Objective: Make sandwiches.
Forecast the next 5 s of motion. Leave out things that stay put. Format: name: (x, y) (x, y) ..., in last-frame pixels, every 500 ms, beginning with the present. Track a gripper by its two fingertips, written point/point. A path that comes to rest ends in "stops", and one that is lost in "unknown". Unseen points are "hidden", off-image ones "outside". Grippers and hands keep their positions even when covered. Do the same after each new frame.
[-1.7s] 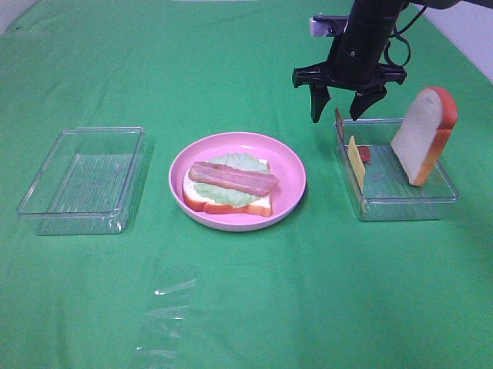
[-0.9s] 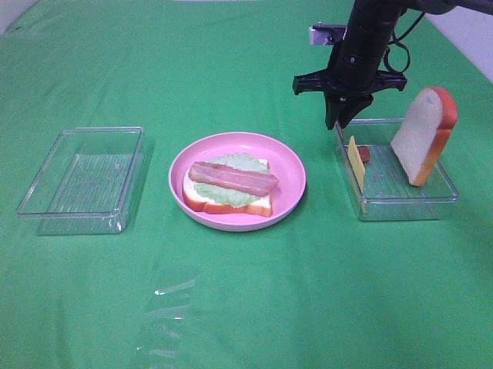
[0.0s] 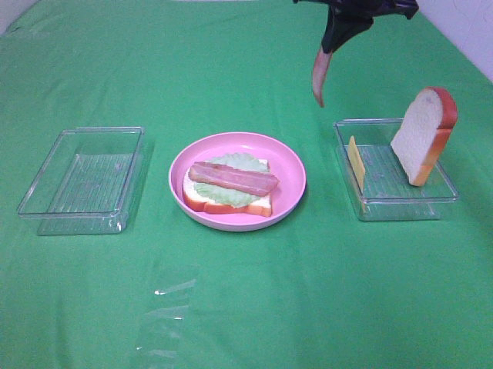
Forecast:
bacon strip: (320, 74) (268, 102) (216, 130) (183, 151) (206, 164) (218, 171) (221, 173) stops
black robot gripper: (325, 53)/(330, 52) (271, 79)/(276, 80) (218, 105)/(222, 108) (189, 131)/(194, 135) (226, 147)/(230, 149) (236, 150)/(248, 150) (241, 131)/(278, 130) (249, 106)/(318, 105) (281, 133)/(347, 132) (313, 160)/(376, 159) (333, 169)/(376, 168)

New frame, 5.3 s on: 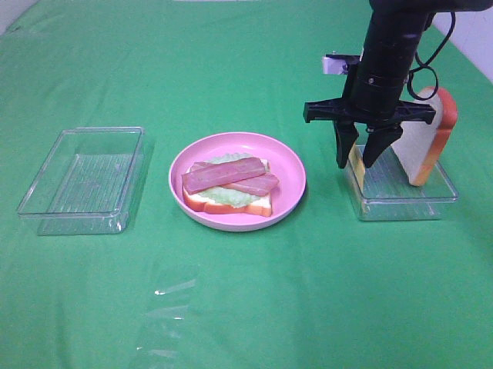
yellow cheese slice: (356, 163) (357, 164) (358, 164) (346, 130) (254, 110) (209, 145) (211, 156) (214, 167) (217, 173) (220, 178) (222, 181)
black robot gripper: (341, 168)/(367, 168) (352, 168)/(366, 167) (356, 168)/(362, 166) (346, 121)/(353, 120) (258, 99)/(261, 104) (206, 129)/(209, 136) (215, 143)/(219, 150) (224, 157)/(228, 163) (242, 140)/(259, 144) (276, 81)/(328, 83) (318, 66)/(387, 68)

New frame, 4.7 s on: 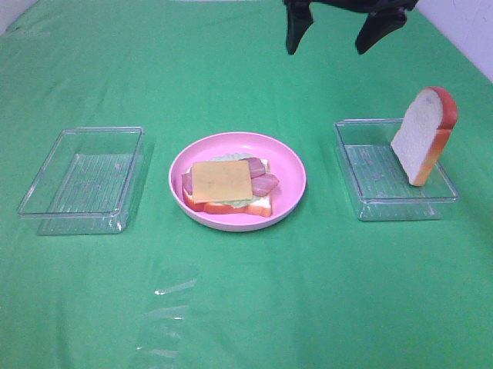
white bread slice: (424, 136) (424, 136) (424, 136) (424, 136) (424, 136) (424, 136) (424, 133) (420, 103) (367, 85) (313, 71) (249, 105)
black robot gripper: (291, 54)/(360, 54) (341, 77)/(410, 80) (392, 101)/(461, 107) (400, 113)/(460, 119) (403, 122)/(452, 127) (413, 123)/(450, 119) (421, 120)/(445, 113) (417, 87)/(443, 82) (370, 68)/(388, 74) (322, 51)/(334, 68) (259, 87)/(271, 105)

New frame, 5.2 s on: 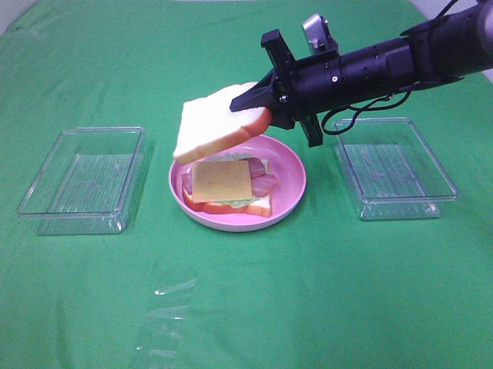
white bread slice: (221, 123) (220, 154) (224, 163) (228, 170) (231, 173) stops
black robot gripper: (231, 107)/(243, 124) (230, 139)/(241, 155) (237, 148)/(256, 166) (244, 155)/(272, 175) (254, 156)/(288, 176) (276, 142)/(319, 159) (343, 122)/(398, 135) (418, 125)/(480, 134) outside outside outside

